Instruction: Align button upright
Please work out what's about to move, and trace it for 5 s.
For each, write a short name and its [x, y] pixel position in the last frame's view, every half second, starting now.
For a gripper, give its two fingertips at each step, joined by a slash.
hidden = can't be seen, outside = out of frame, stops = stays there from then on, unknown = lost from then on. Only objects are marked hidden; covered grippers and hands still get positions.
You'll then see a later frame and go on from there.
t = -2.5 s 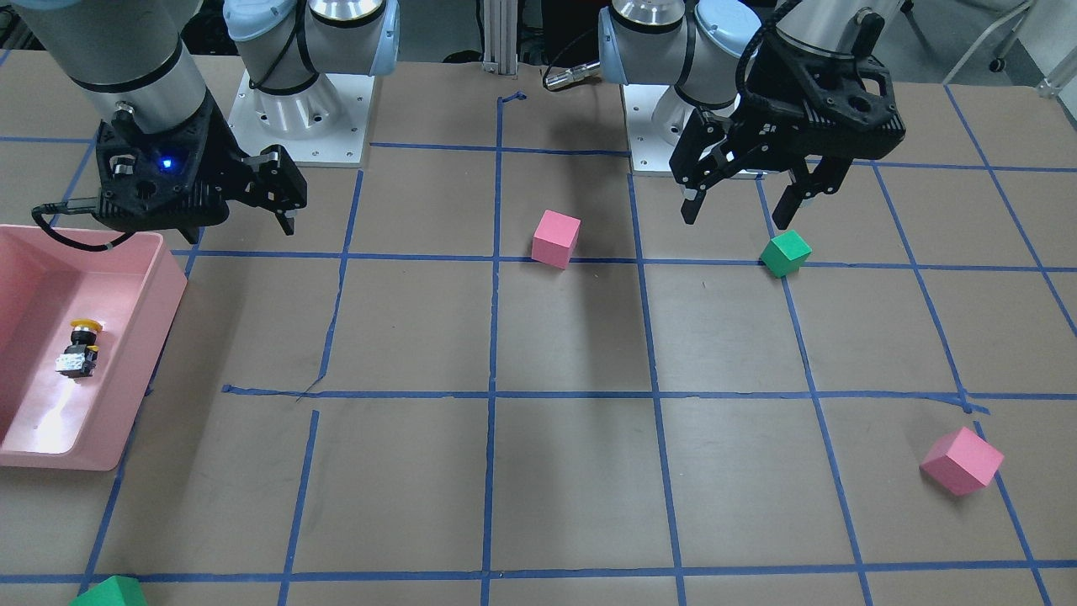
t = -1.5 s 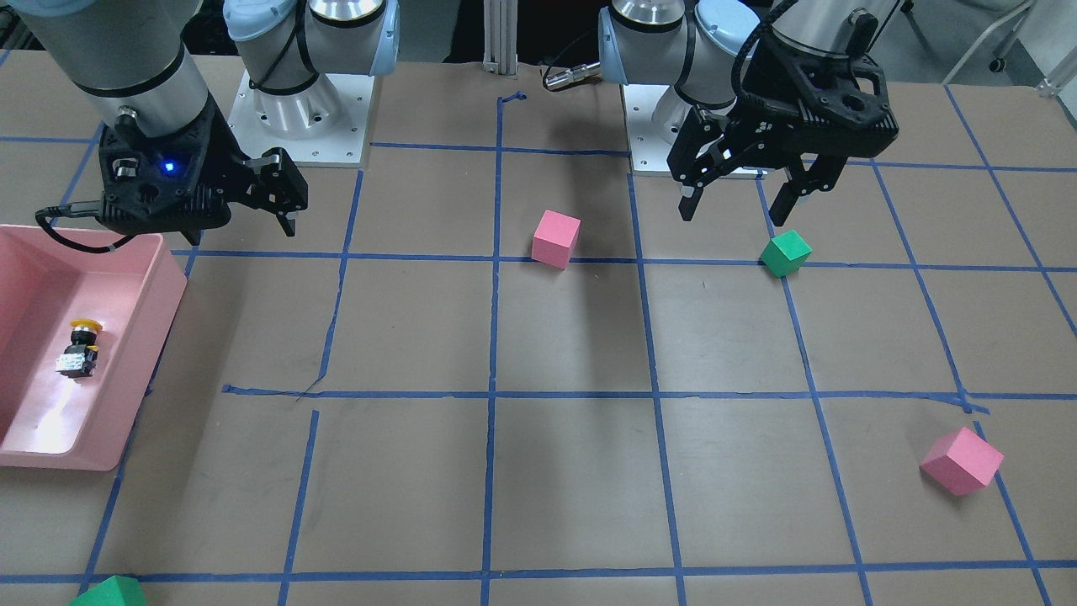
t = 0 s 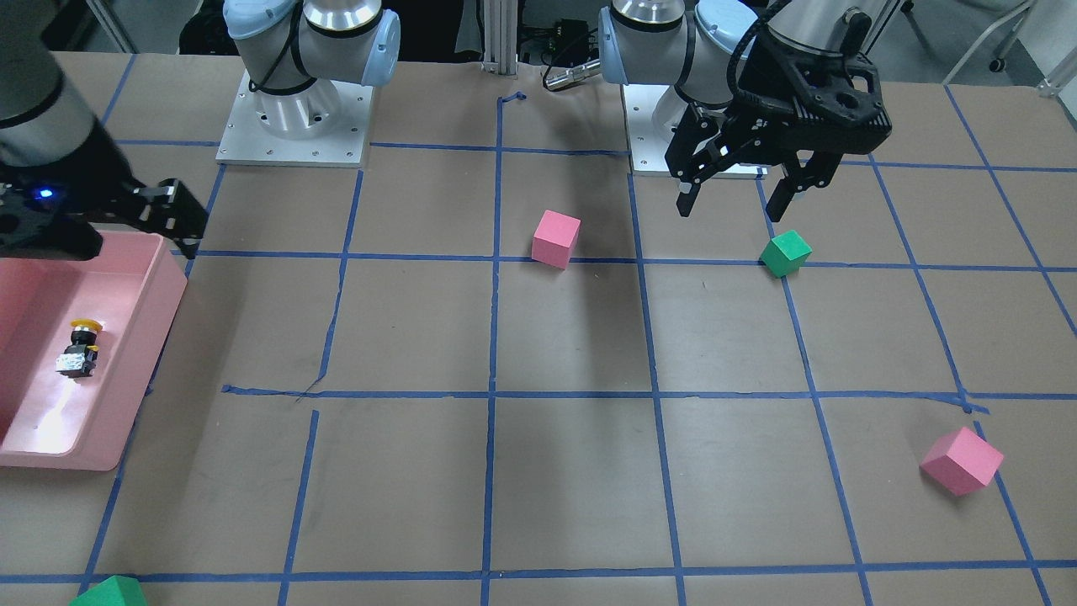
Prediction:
robot's right gripper: [193, 253]/[106, 250] [85, 269]/[5, 261] [57, 307]/outside [73, 336]/[7, 326] [91, 344]/[29, 335] [105, 346]/[45, 338] [96, 343]/[59, 337] [66, 337]/[57, 336] [27, 322]/[26, 322] [61, 319]/[33, 315] [110, 314]/[53, 306]

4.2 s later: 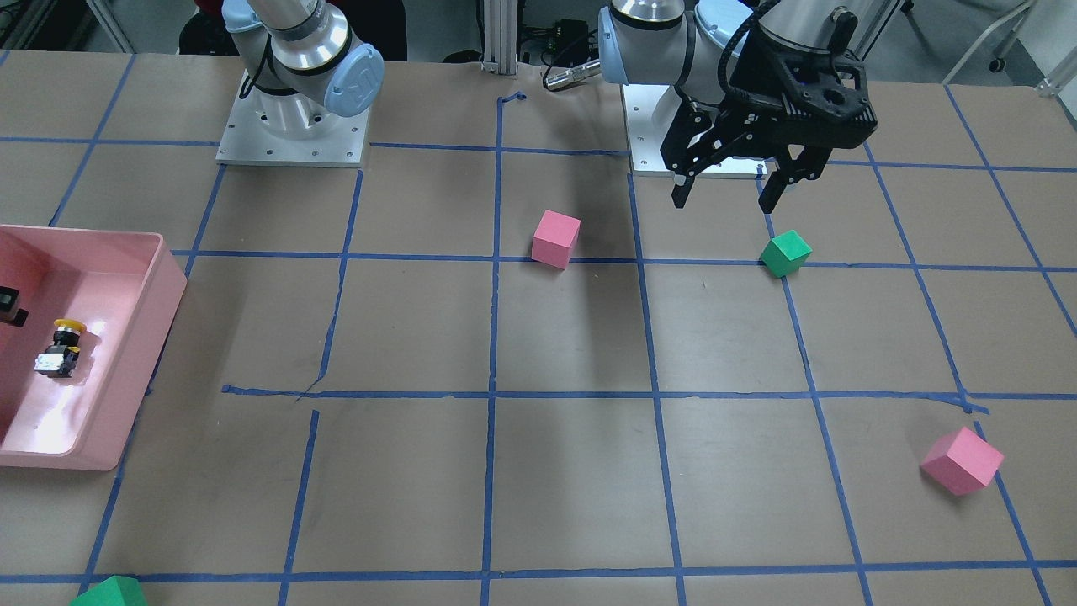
robot's right gripper: [26, 320]/[25, 320] [91, 313]/[50, 308] [112, 317]/[56, 309] [125, 313]/[71, 304] [123, 305]/[68, 297] [93, 321]/[35, 310] [77, 344]/[21, 330] [76, 353]/[20, 339] [90, 354]/[36, 340] [101, 355]/[56, 343] [96, 346]/[78, 341]

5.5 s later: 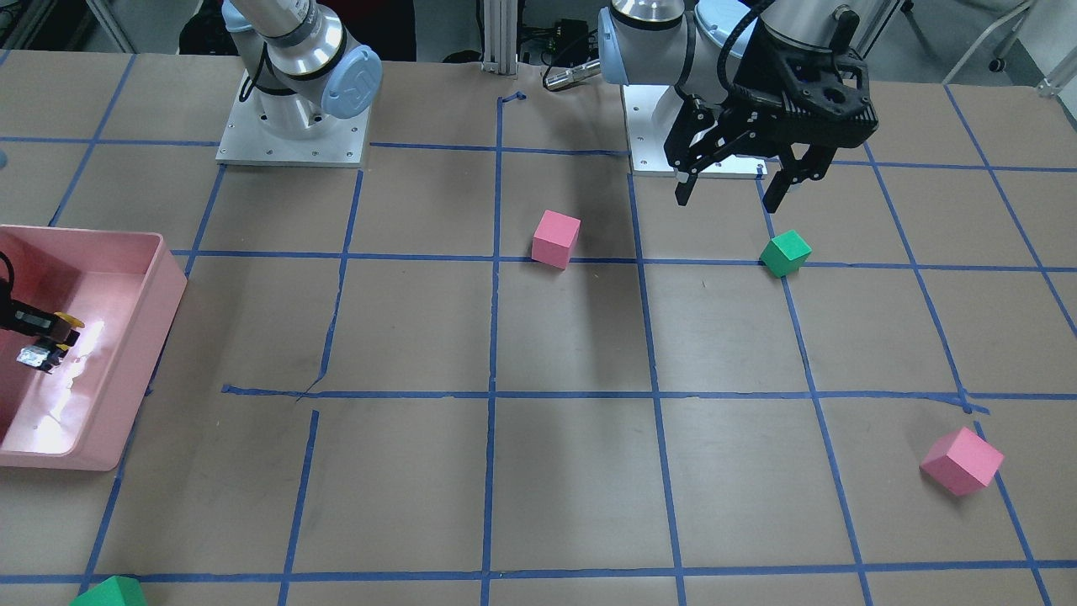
yellow-capped push button: [51, 342] [31, 332] [12, 322] [57, 335] [116, 353] [177, 369] [238, 378] [300, 388] [350, 403] [398, 420] [431, 431]
robot's right gripper: [76, 340]/[58, 335] [39, 332]/[19, 326] [27, 323]/[5, 317] [55, 332]/[30, 327] [123, 348]/[98, 345] [212, 354]/[186, 353] [276, 364]/[251, 364] [319, 376]/[295, 376] [375, 394]/[352, 394] [417, 406]/[395, 407] [454, 419]/[432, 419]

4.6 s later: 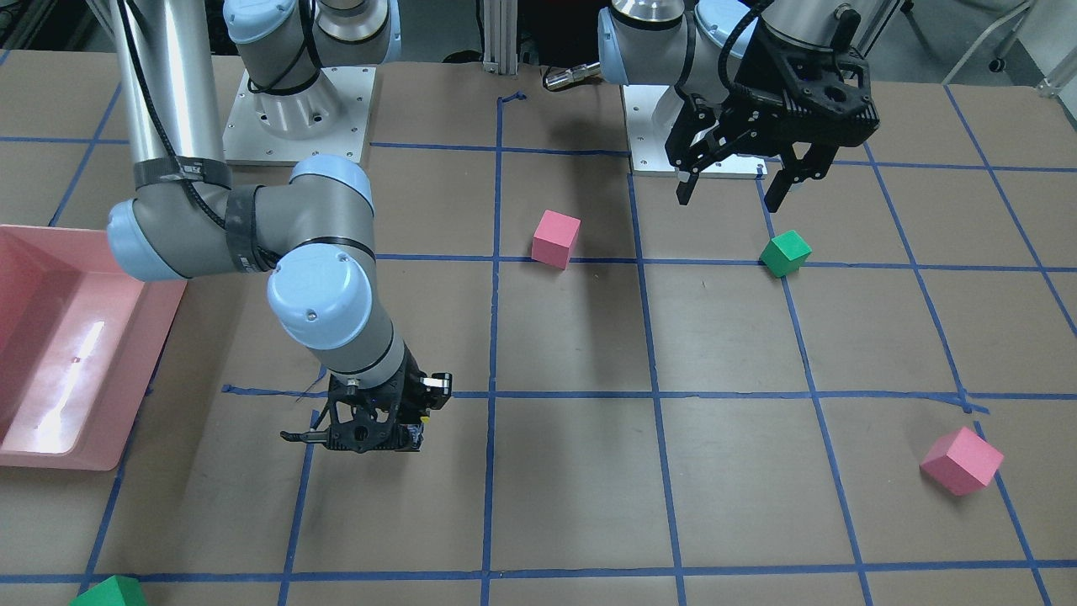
yellow-capped push button: [412, 424] [439, 434] [464, 443] [479, 446] [488, 445] [497, 444] stops
robot's left gripper: [765, 208]/[685, 202] [765, 208]/[685, 202] [765, 208]/[685, 202] [765, 208]/[685, 202] [765, 208]/[685, 202] [765, 208]/[684, 202] [765, 208]/[684, 202] [765, 208]/[684, 202] [764, 208]/[684, 202] [761, 209]/[681, 202] [732, 231]/[655, 225]
robot's right gripper: [427, 409]/[404, 409] [462, 422]/[440, 422] [476, 430]/[454, 431] [489, 436]/[467, 436] [505, 436]/[483, 438] [511, 436]/[489, 437] [517, 432]/[495, 434] [516, 431]/[495, 433] [519, 431]/[494, 433] [525, 429]/[484, 432] [484, 414]/[418, 416]

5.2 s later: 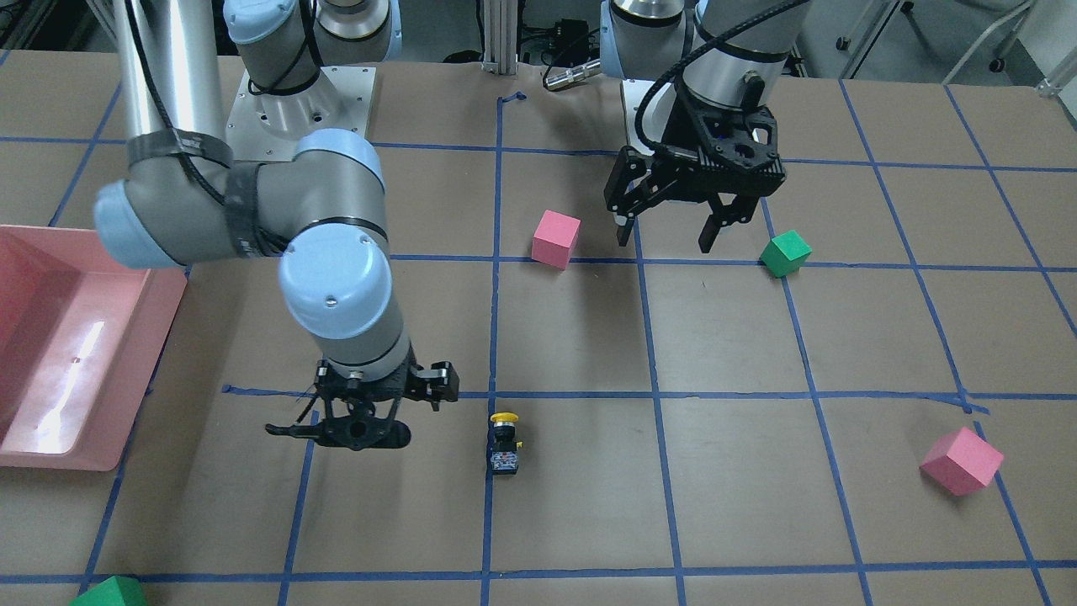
yellow-capped push button: [503, 443] [503, 443] [503, 443] [503, 443] [503, 443] [503, 443] [505, 442] [506, 441] [499, 434] [493, 422] [490, 404]
robot's left gripper: [700, 248]/[625, 242] [621, 319]/[551, 310] [569, 377]/[503, 364] [549, 408]/[487, 397] [538, 426]/[479, 416] [535, 437]/[478, 430] [535, 439]/[481, 433] [521, 442]/[492, 438] [512, 436]/[489, 433] [503, 410]/[479, 409] [488, 361]/[466, 366]
robot's right gripper: [438, 400]/[369, 399] [327, 300]/[249, 296] [299, 243]/[218, 238] stops

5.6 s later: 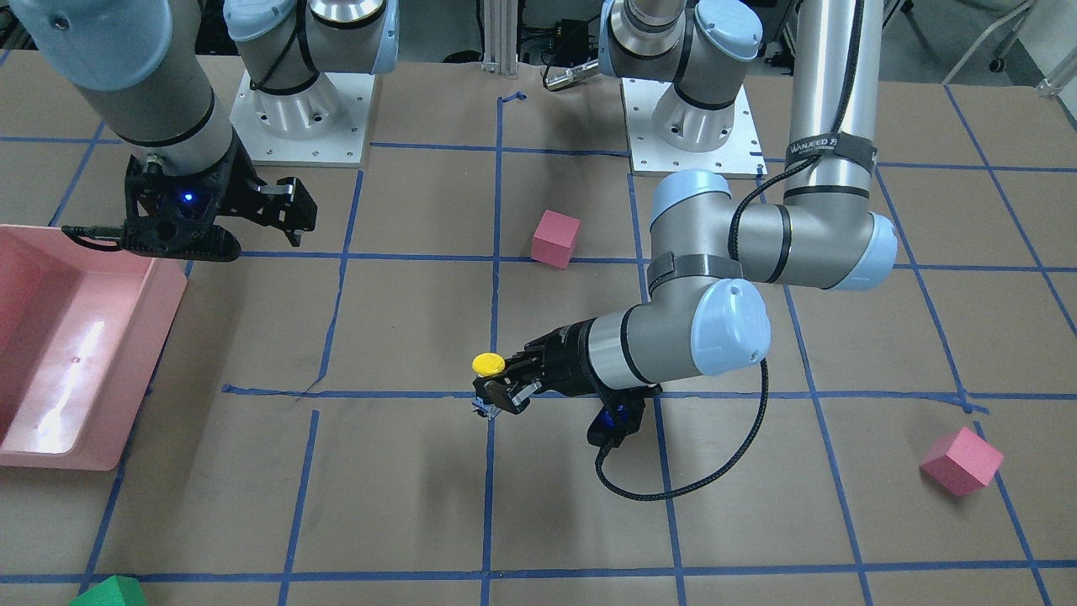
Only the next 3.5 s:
robot's left gripper: [492, 372]/[477, 386] [489, 373]/[476, 389] [486, 370]/[474, 385] [489, 375]/[477, 391] [504, 368]/[476, 403] [528, 369]/[488, 411] [576, 259]/[518, 289] [690, 187]/[609, 182]

